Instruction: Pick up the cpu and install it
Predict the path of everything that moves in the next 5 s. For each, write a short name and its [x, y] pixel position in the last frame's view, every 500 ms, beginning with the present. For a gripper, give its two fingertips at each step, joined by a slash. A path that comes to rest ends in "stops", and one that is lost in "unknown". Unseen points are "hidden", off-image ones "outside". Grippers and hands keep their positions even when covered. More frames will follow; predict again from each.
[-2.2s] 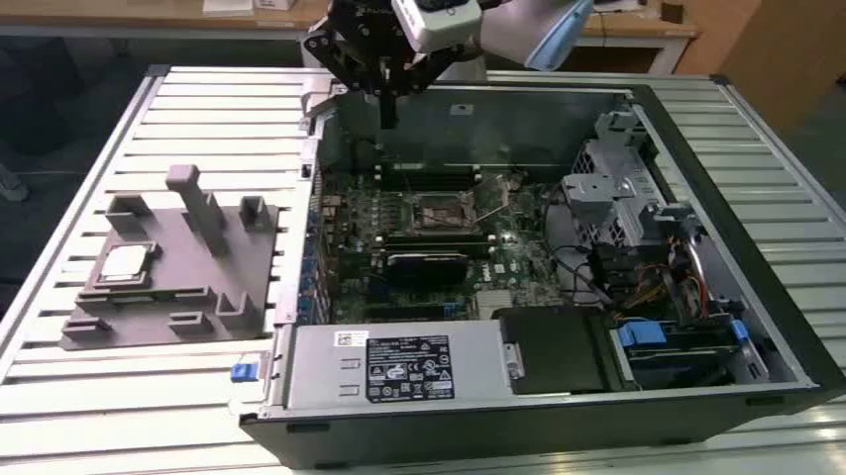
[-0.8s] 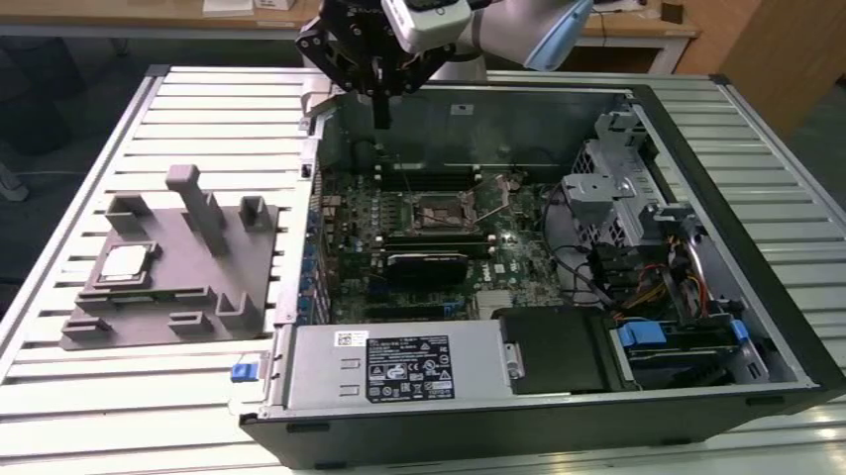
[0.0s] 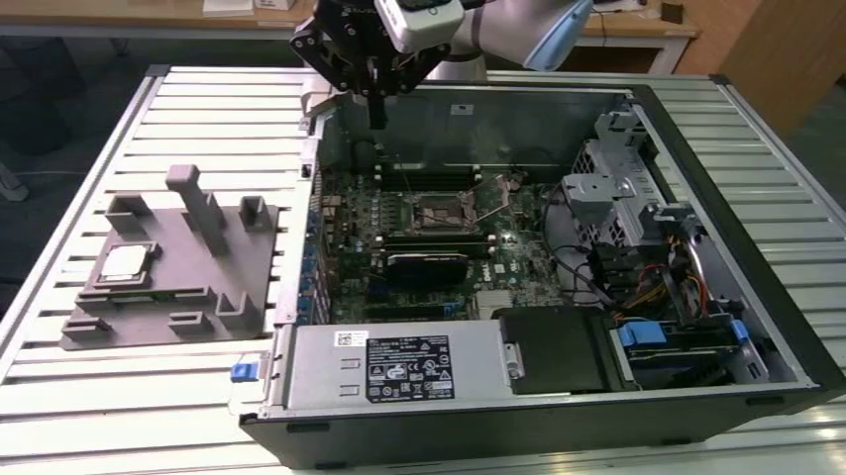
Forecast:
gripper: [379, 135]/[379, 135] [376, 135]/[375, 135] [373, 135]/[372, 135] [370, 135]/[369, 135] [366, 135]/[365, 135] [362, 135]/[361, 135] [357, 135]/[357, 135] [352, 136]/[352, 136] [348, 136]/[347, 136] [344, 136]/[344, 136] [340, 136]/[339, 136]

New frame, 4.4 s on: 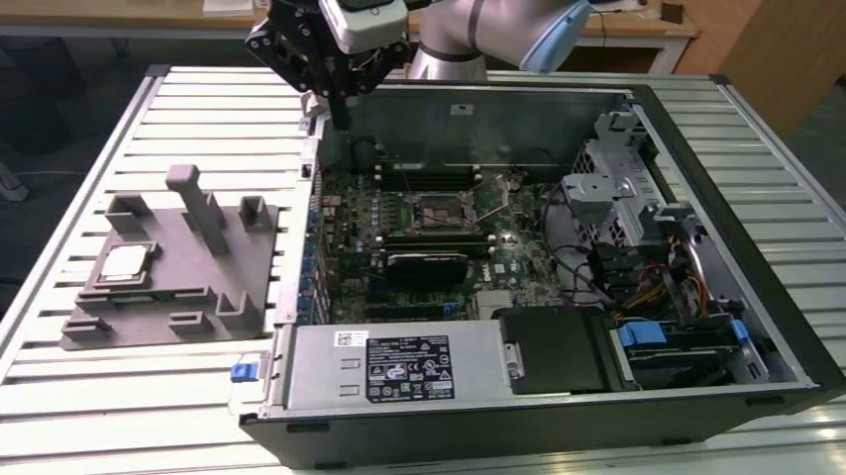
gripper: [345, 136]/[344, 136] [341, 136]/[340, 136] [337, 136]/[336, 136] [333, 136]/[332, 136] [328, 137]/[328, 137] [322, 137]/[322, 137] [315, 137]/[315, 137] [308, 137]/[307, 137] [300, 138]/[299, 137] [293, 138]/[292, 138] [285, 138]/[285, 138]

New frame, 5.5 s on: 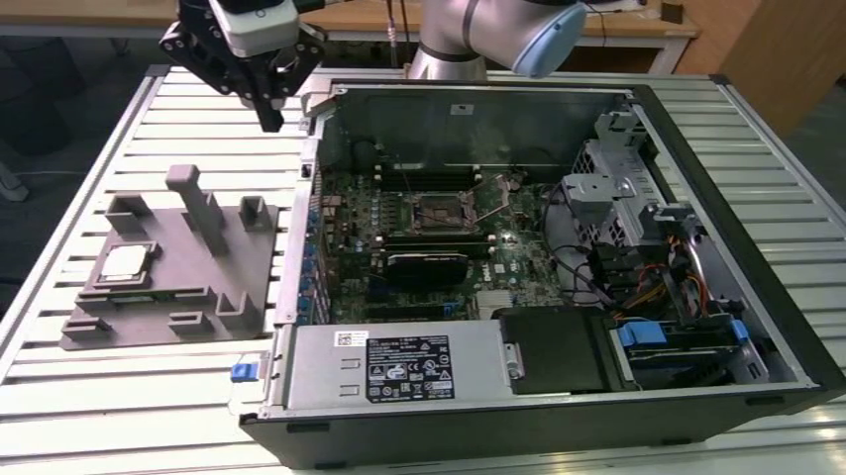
gripper: [278, 138]/[277, 138] [270, 139]/[269, 139] [262, 139]/[261, 139] [254, 139]/[253, 139] [249, 138]/[249, 138] [240, 138]/[239, 138] [232, 139]/[231, 139] [217, 139]/[216, 139] [193, 139]/[192, 139] [168, 140]/[168, 140] [143, 140]/[143, 140]

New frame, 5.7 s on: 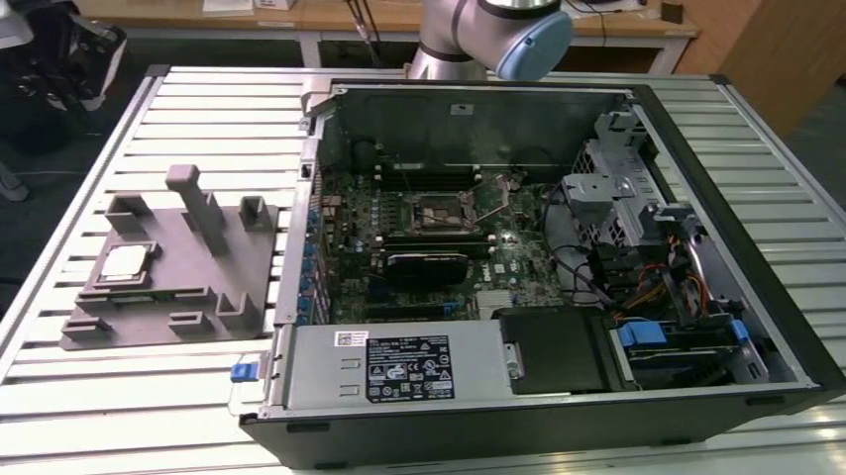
gripper: [108, 140]/[108, 140] [83, 141]/[83, 141] [62, 141]/[62, 141] [51, 142]/[50, 142] [51, 142]/[50, 142] [52, 143]/[51, 143] [53, 145]/[53, 145] [55, 147]/[54, 147] [57, 149]/[56, 149] [60, 153]/[59, 153] [73, 159]/[51, 159]

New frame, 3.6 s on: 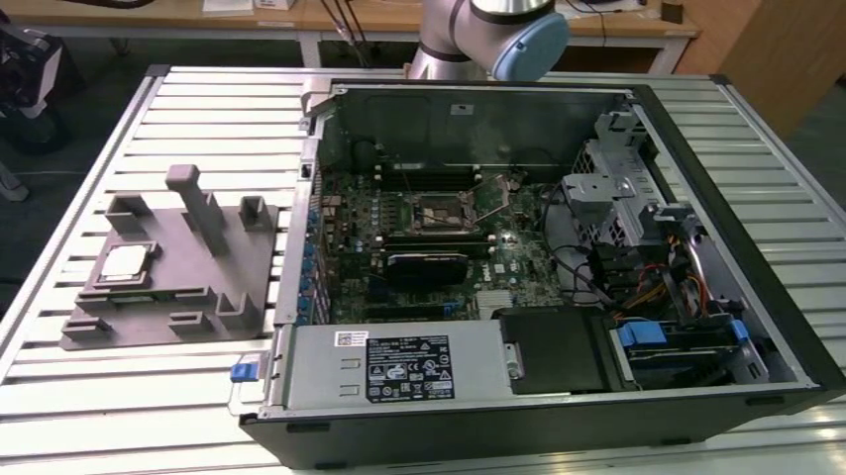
gripper: [55, 147]/[55, 147] [57, 150]/[57, 150] [63, 155]/[57, 154] [73, 160]/[52, 160] [75, 163]/[53, 163] [76, 165]/[55, 165] [78, 168]/[57, 167] [79, 170]/[58, 170] [80, 173]/[60, 172] stops

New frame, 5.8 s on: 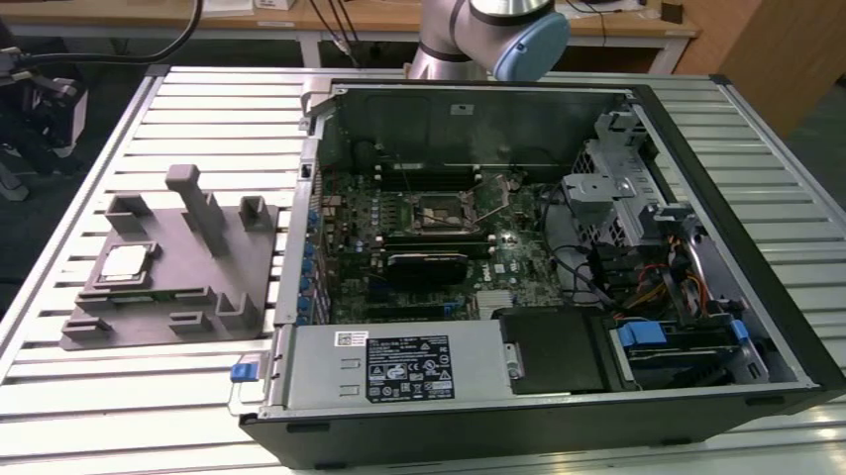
gripper: [83, 181]/[63, 181] [84, 183]/[63, 183] [85, 185]/[65, 185] [86, 187]/[66, 186] [87, 189]/[67, 189] [88, 191]/[68, 190] [89, 193]/[69, 192] [90, 195]/[69, 194] stops

